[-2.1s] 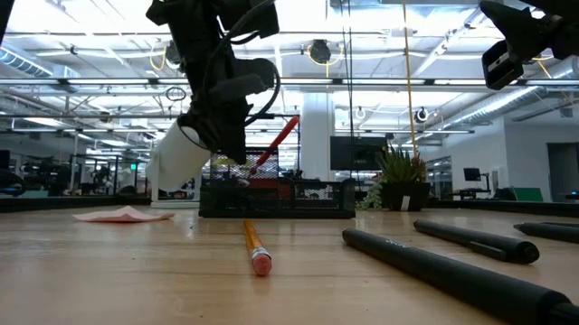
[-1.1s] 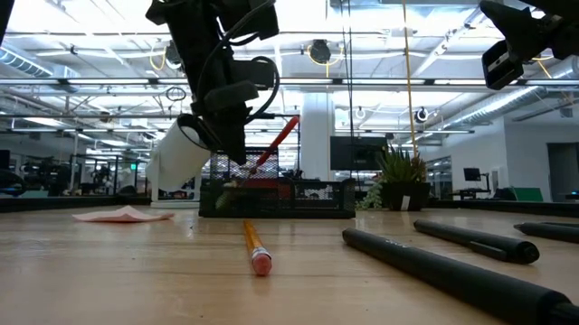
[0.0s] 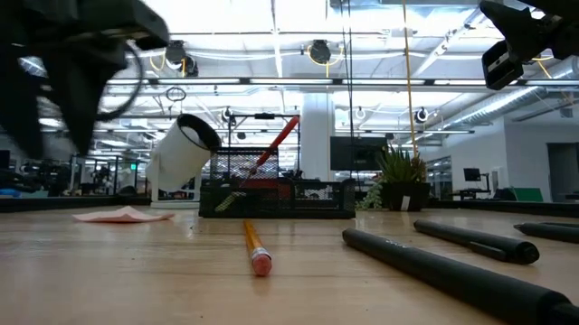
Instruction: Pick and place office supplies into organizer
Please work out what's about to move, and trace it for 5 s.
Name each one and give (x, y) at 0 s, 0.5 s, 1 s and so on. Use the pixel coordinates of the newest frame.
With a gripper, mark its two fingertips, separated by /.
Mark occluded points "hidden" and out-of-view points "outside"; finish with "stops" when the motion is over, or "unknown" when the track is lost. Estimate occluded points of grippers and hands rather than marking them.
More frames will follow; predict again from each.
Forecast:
robot's left gripper: (41, 160)/(84, 154) outside outside outside outside outside outside outside outside outside (8, 217)/(10, 216)

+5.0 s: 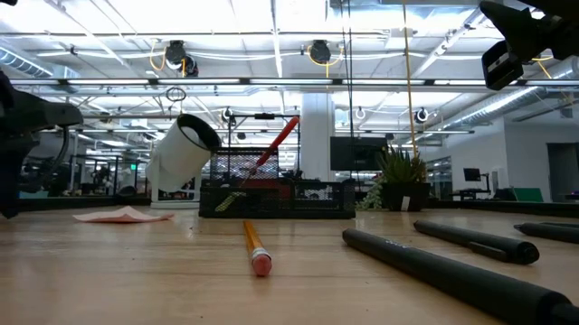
orange pencil: hidden (20, 150) (85, 87) (151, 68) (203, 67) (241, 86) (252, 117) (245, 135) (251, 152) (258, 158) (258, 158)
robot's left gripper: (8, 217)/(10, 216) (45, 147)/(46, 147) (131, 56)/(134, 54) (177, 21)/(180, 19) (216, 22)/(219, 21) (249, 43)/(251, 43) (254, 70)/(256, 69) (248, 90)/(250, 89) (248, 97)/(256, 94) (244, 91)/(260, 87) (166, 146)/(151, 151)

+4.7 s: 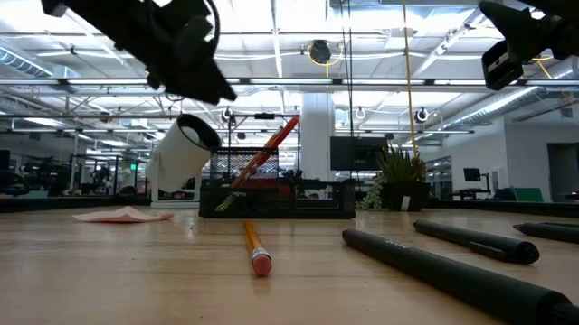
pink sticky note: (124, 216) (124, 216) (124, 216) (124, 216) (124, 216) (124, 216) (129, 216) (136, 213) (143, 210) (150, 206) (186, 171)
robot's left gripper: (220, 105)/(235, 101) (153, 155)/(121, 155) (155, 162)/(114, 151) (150, 182)/(113, 179) (145, 213)/(102, 219) (148, 220)/(105, 229) (146, 222)/(114, 228) (149, 221)/(129, 225) (158, 219)/(154, 220) (156, 210)/(156, 210) (177, 156)/(177, 156)

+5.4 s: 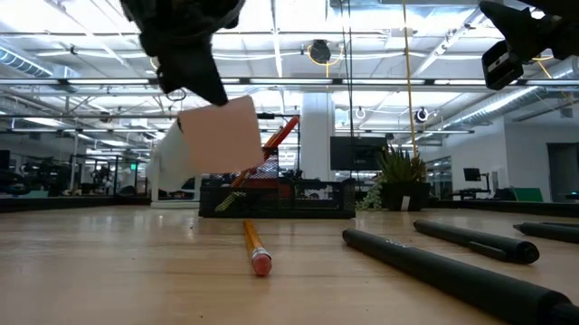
orange pencil: (258, 158) (258, 158) (258, 158) (251, 155) (247, 154) (251, 156) stops
pink sticky note: (222, 136) (311, 137) (317, 163) (317, 179) (317, 193) (317, 200) (317, 208) stops
robot's left gripper: (226, 104)/(226, 104) (313, 109)/(313, 109) (319, 141)/(319, 141) (316, 166)/(316, 166) (316, 170)/(319, 172) (323, 163)/(331, 165) (306, 157)/(319, 156) (231, 158)/(269, 145) (246, 133)/(291, 124) (156, 154)/(222, 157) (232, 225)/(292, 217)

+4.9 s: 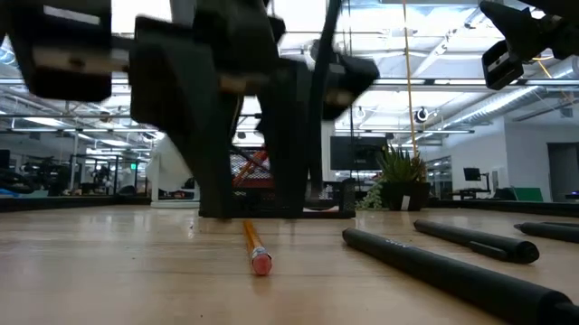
orange pencil with pink eraser: (255, 246) (255, 246) (255, 246) (257, 245) (257, 220) (283, 147) (317, 58) (336, 11) (324, 5) (277, 6) (214, 7)
robot's left gripper: (226, 215)/(285, 208) (234, 262)/(296, 252) (231, 270)/(282, 261) (256, 269)/(268, 266) (273, 245)/(280, 242) (303, 158)/(309, 155) (327, 53)/(331, 50) (337, 10)/(340, 8) (326, 9)/(329, 7) (269, 8)/(271, 6) (201, 32)/(202, 30)

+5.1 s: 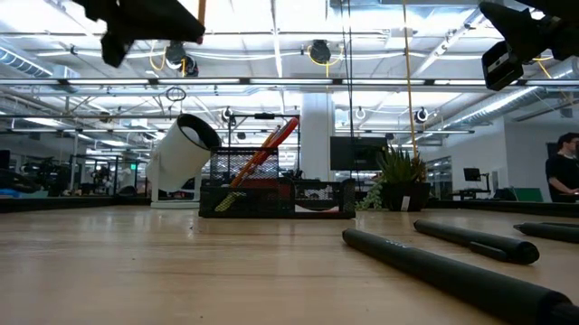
orange pencil with pink eraser: (202, 7) (223, 32) (233, 50) (231, 67) (229, 72) (234, 70) (242, 66) (250, 55) (248, 62) (243, 79) (233, 97)
robot's left gripper: (204, 36)/(204, 33) (229, 56)/(230, 53) (243, 31)/(244, 28) (249, 36)/(250, 33) (246, 53)/(247, 51) (248, 50)/(249, 47) (254, 41)/(255, 39) (259, 4)/(260, 3) (259, 1)/(259, 1) (255, 26)/(256, 26) (244, 54)/(245, 55)

